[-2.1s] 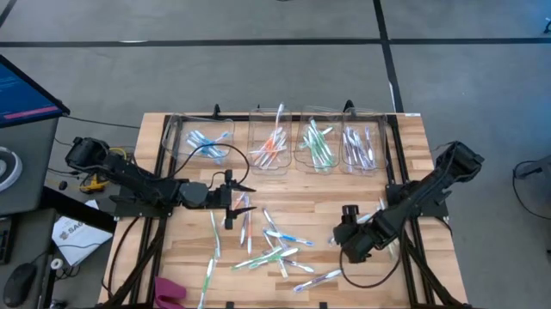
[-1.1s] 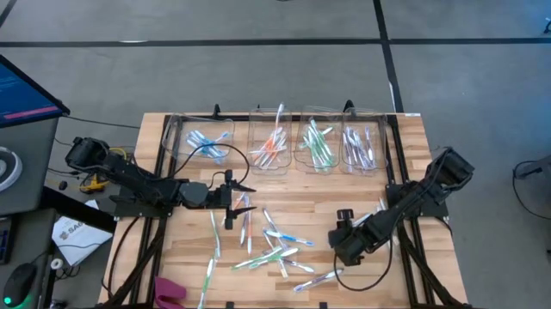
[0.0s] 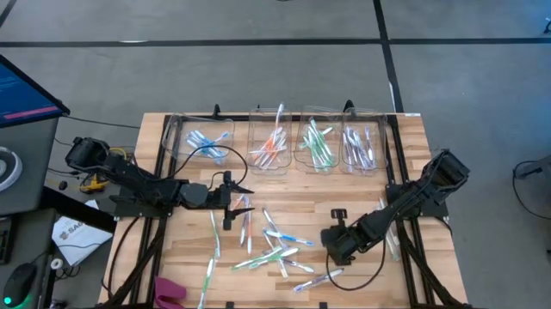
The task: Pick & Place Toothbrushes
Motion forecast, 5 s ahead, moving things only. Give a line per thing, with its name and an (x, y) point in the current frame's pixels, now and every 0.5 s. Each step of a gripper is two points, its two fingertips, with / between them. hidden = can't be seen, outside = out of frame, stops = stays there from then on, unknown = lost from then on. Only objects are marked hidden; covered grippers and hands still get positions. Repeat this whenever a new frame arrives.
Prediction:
blue toothbrush: (339, 230) (314, 228) (288, 226) (283, 220) (282, 219) (282, 221) (283, 223) (277, 214) (241, 186) (228, 170) (214, 153)
robot's left gripper: (254, 193)/(255, 208) (257, 196)/(257, 212) (268, 202)/(267, 218) (286, 216)/(283, 233) (290, 212)/(287, 230) (290, 218)/(289, 225) (290, 220)/(289, 221) (288, 214)/(288, 215) (250, 172)/(250, 173) (216, 128)/(217, 128) (211, 129)/(211, 130)
robot's right gripper: (329, 238)/(329, 237) (302, 227)/(302, 226) (278, 231)/(278, 230) (274, 222)/(274, 222) (273, 222)/(273, 221) (272, 223)/(272, 222) (273, 227)/(275, 215) (292, 230)/(299, 215) (315, 254)/(322, 238) (310, 245)/(316, 230) (309, 242)/(314, 226)

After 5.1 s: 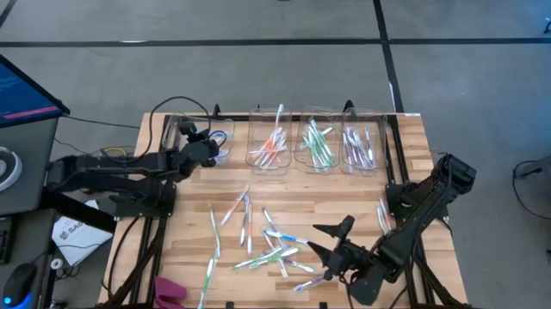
robot's left gripper: (208, 130)/(208, 130) (206, 135)/(207, 136) (205, 134)/(206, 137) (207, 138)/(208, 141) (205, 139)/(206, 143) (209, 145)/(210, 150) (200, 137)/(202, 141) (209, 144)/(210, 148) (221, 163)/(222, 167) (231, 199)/(231, 205) (235, 213)/(234, 219)
robot's right gripper: (308, 242)/(313, 226) (306, 239)/(311, 223) (306, 240)/(310, 224) (306, 240)/(310, 224) (306, 241)/(310, 225) (306, 241)/(310, 225) (306, 242)/(310, 226) (315, 275)/(310, 258) (313, 281)/(307, 263) (305, 261)/(303, 244) (300, 265)/(294, 250)

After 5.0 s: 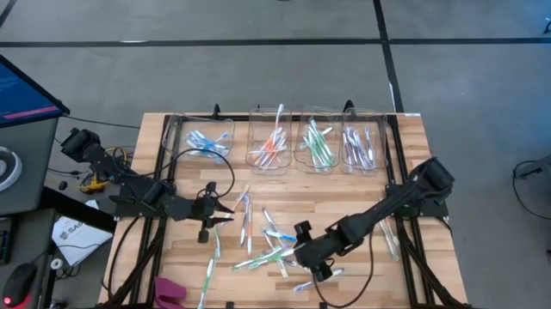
green toothbrush: (274, 258) (274, 258) (274, 258) (274, 258) (275, 256) (286, 245) (308, 213) (322, 160) (320, 140) (316, 143) (317, 144)
robot's left gripper: (235, 213)/(234, 219) (236, 210)/(236, 215) (239, 201)/(239, 206) (239, 200)/(239, 205) (239, 200)/(239, 205) (242, 203)/(242, 208) (249, 212)/(249, 217) stops
robot's right gripper: (300, 264)/(294, 249) (299, 264)/(291, 250) (300, 260)/(293, 246) (298, 259)/(291, 245) (295, 251)/(294, 250) (301, 240)/(300, 239) (324, 214)/(324, 213) (338, 173)/(339, 172) (337, 156)/(339, 155) (331, 154)/(334, 152) (326, 151)/(330, 148)

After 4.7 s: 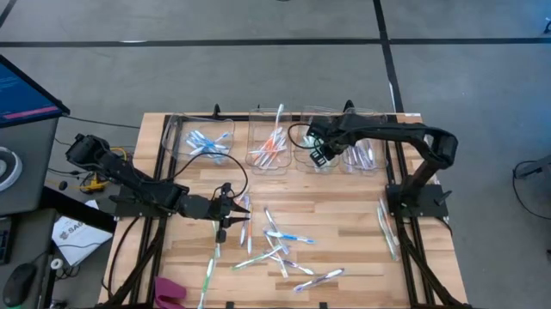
green toothbrush: (387, 234) (387, 234) (387, 234) (387, 234) (387, 234) (387, 234) (387, 234) (387, 235) (385, 236) (375, 237) (349, 227)
robot's right gripper: (328, 154)/(333, 151) (317, 158)/(320, 155) (347, 195)/(349, 191) (366, 210)/(371, 200) (379, 223)/(387, 212) (382, 229)/(390, 221) (381, 234)/(390, 227) (377, 237)/(386, 230) (381, 237)/(384, 234) (374, 238)/(375, 238) (352, 233)/(352, 233)

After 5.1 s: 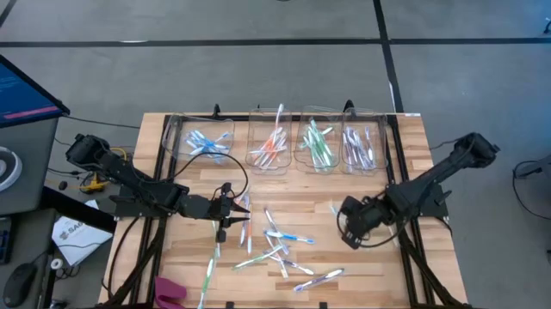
green toothbrush: (343, 224) (327, 170) (321, 133) (316, 144) stops
robot's left gripper: (250, 213)/(250, 219) (250, 213)/(250, 219) (251, 211)/(250, 217) (251, 209)/(251, 215) (248, 214)/(248, 219) (239, 223)/(238, 229) (240, 214)/(239, 219) (233, 205)/(234, 209) (232, 206)/(233, 210) stops
robot's right gripper: (346, 228)/(346, 228) (323, 176)/(323, 176) (322, 134)/(322, 134) (318, 141)/(322, 139) (314, 140)/(324, 136) (305, 156)/(313, 145) (310, 184)/(318, 170) (321, 206)/(329, 191) (320, 201)/(329, 187) (319, 204)/(328, 190) (321, 207)/(329, 192)

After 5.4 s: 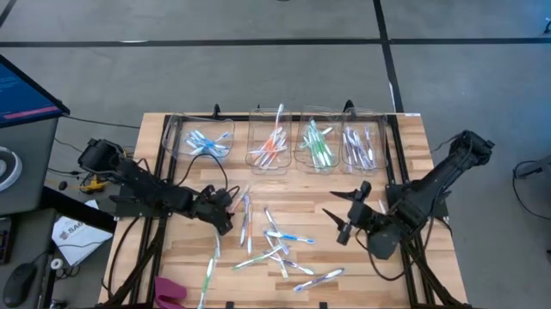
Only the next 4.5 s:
orange toothbrush: (235, 205) (236, 205) (237, 200) (238, 192) (243, 183) (254, 169) (269, 136) (272, 134) (272, 138) (271, 147)
robot's left gripper: (229, 206)/(233, 215) (228, 207)/(231, 214) (229, 209)/(230, 210) (233, 200)/(233, 200) (235, 191)/(235, 191) (248, 174)/(249, 175) (262, 143)/(263, 144) (266, 137)/(267, 137) (265, 139)/(266, 140) (264, 140)/(268, 144)
robot's right gripper: (323, 209)/(330, 193) (335, 202)/(343, 186) (324, 218)/(331, 202) (349, 204)/(358, 187) (352, 189)/(361, 175) (344, 200)/(353, 189) stops

